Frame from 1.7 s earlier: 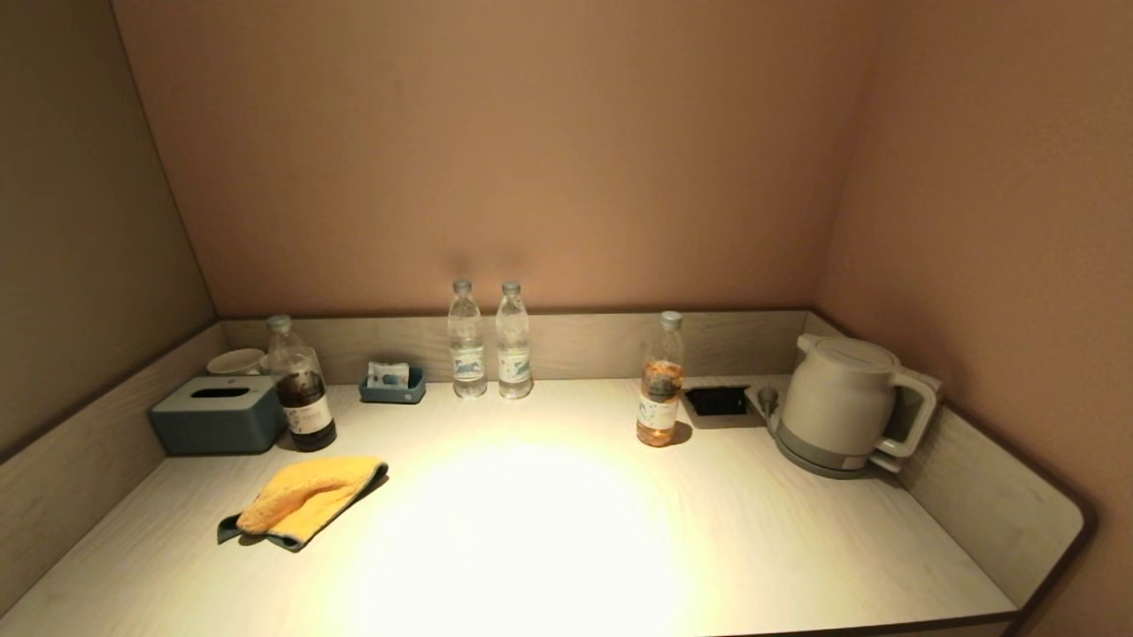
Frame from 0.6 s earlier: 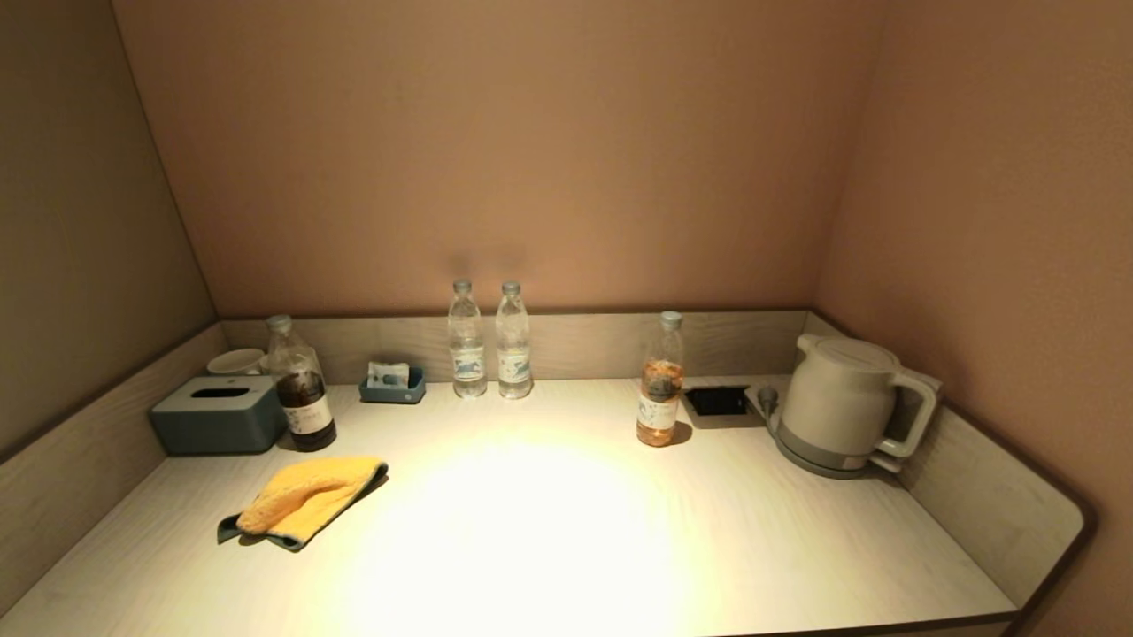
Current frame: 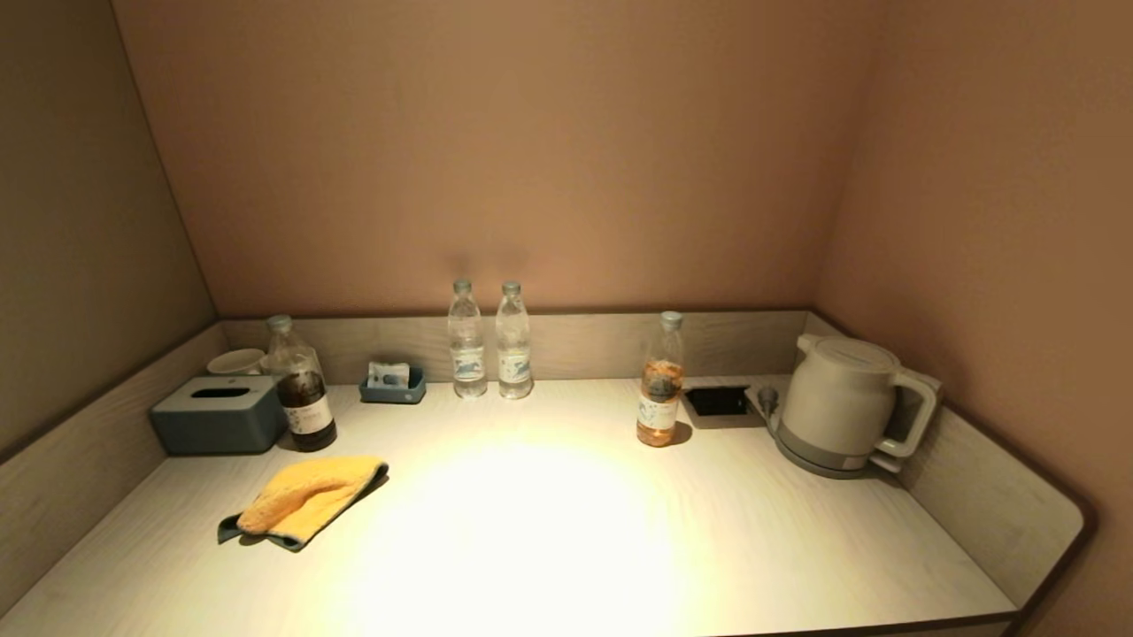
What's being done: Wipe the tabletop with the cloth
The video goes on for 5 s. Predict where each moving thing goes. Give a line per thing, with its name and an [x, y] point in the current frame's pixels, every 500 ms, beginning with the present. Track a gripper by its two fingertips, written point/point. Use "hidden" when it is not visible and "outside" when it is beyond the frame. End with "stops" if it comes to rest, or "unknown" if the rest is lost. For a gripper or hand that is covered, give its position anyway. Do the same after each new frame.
yellow cloth: [306, 499] [306, 499] [306, 499] [306, 499] [306, 499] [306, 499] [306, 499] [306, 499] [306, 499] [315, 493] [360, 462]
robot's left gripper: outside [35, 488]/[39, 487] [237, 438]/[240, 438] [267, 446]/[270, 446] [266, 457]/[281, 457] [263, 449]/[312, 450] [277, 453]/[335, 455] [276, 463]/[339, 467] [277, 471]/[338, 475] [303, 477]/[312, 478] [308, 450]/[311, 450]

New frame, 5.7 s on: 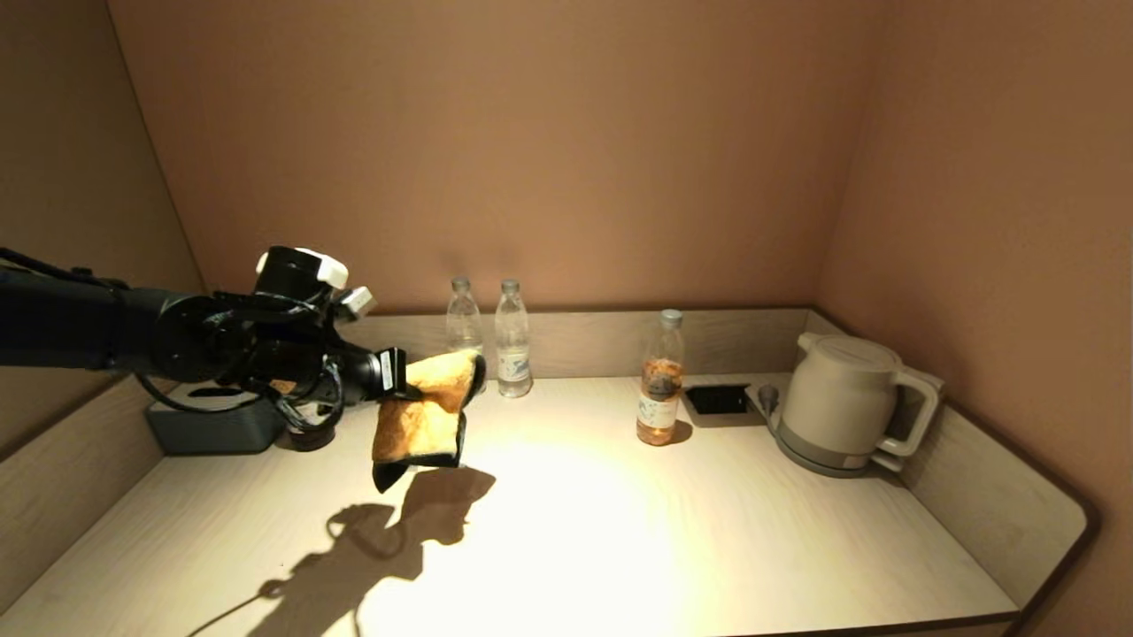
yellow cloth: [425, 416] [440, 428] [455, 441] [468, 453] [478, 471] [496, 502] [488, 524] [432, 517] [393, 505] [430, 485] [477, 470]
robot's left gripper: [413, 390]/[416, 390] [447, 429]/[450, 429] [457, 434]/[460, 434] [468, 433]/[471, 432] [485, 458]/[488, 458] [516, 503]/[520, 503] [500, 525]/[503, 526] [412, 510]/[415, 511] [384, 504]/[387, 504] [427, 476]/[430, 476] [488, 448]/[491, 449]

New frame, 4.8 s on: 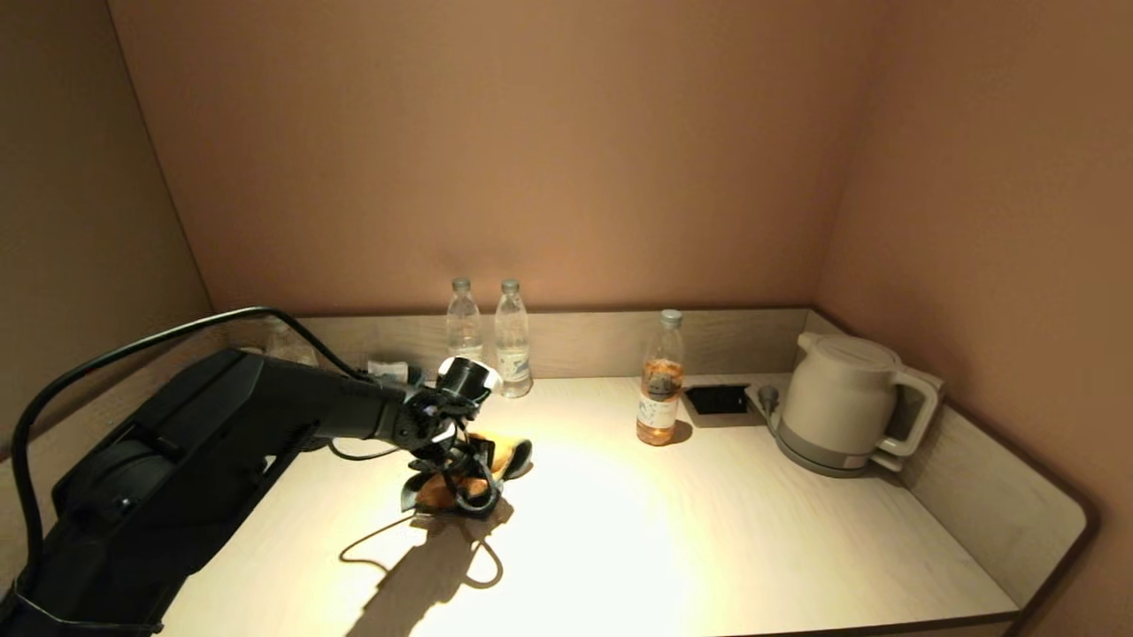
yellow cloth: [464, 474] [497, 468] [498, 504] [421, 537] [380, 494] [427, 472] [487, 478] [491, 520] [413, 545] [340, 522] [305, 455]
robot's left gripper: [464, 459]/[467, 459] [505, 456]/[508, 457] [505, 514]/[509, 515] [414, 537]/[417, 538] [379, 484]/[382, 485] [424, 463]/[427, 463] [497, 464]/[500, 465] [491, 518]/[494, 520] [400, 550]/[404, 551] [331, 511]/[335, 512] [292, 426]/[297, 426]

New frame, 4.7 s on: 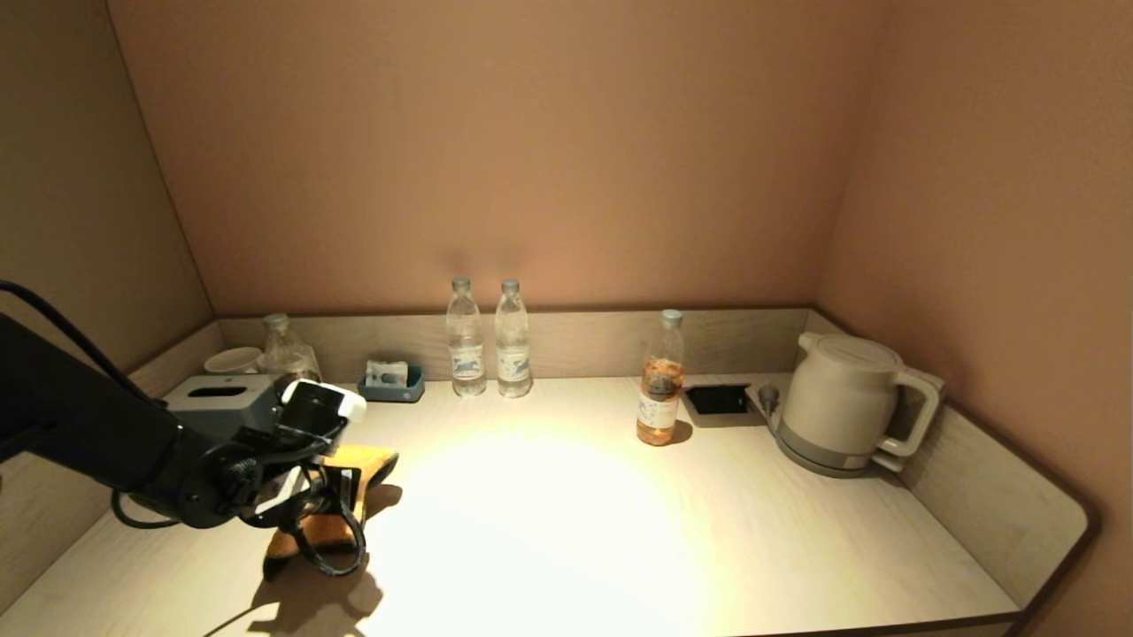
yellow cloth: [328, 506] [281, 418] [170, 421] [116, 444] [120, 469] [132, 485] [144, 503] stops
robot's left gripper: [318, 479]/[322, 480] [264, 398]/[268, 398] [139, 403]/[145, 403] [82, 422]/[88, 422] [106, 448]/[111, 448] [119, 466]/[124, 465] [89, 458]/[148, 452] [66, 449]/[155, 439] [50, 364]/[155, 357] [113, 323]/[118, 323] [63, 313]/[67, 313]

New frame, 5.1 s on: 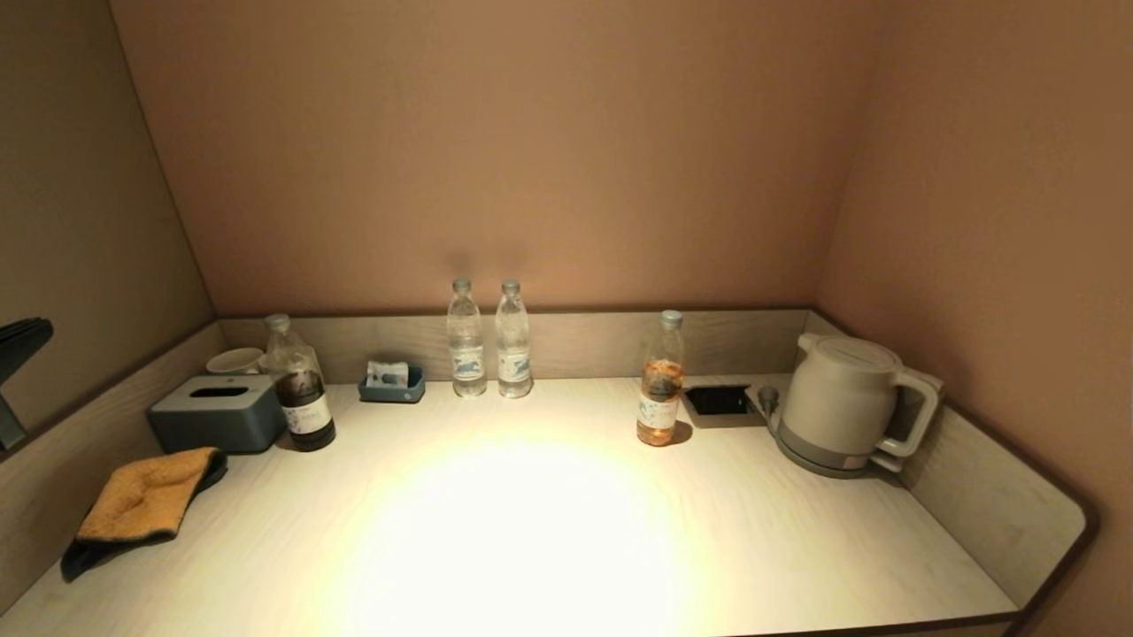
robot's left gripper: [43, 319]/[47, 320] outside outside outside outside stops

